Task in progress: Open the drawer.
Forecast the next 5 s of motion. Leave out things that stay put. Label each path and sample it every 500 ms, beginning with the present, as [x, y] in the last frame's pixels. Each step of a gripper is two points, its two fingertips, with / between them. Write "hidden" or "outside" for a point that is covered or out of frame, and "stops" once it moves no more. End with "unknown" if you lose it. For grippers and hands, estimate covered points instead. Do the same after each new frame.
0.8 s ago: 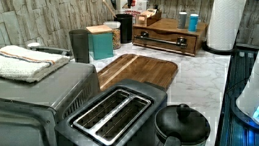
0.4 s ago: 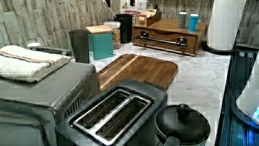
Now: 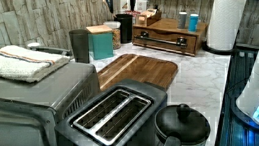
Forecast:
black robot gripper: [112, 13]/[132, 11] [122, 18]/[136, 18] [133, 22]/[143, 20] [141, 24]/[150, 20] [145, 30]/[154, 24] [147, 37]/[157, 30] [148, 43]/[157, 35] [151, 48]/[160, 40] [152, 51]/[160, 42] [151, 52]/[159, 43] [145, 54]/[155, 45]

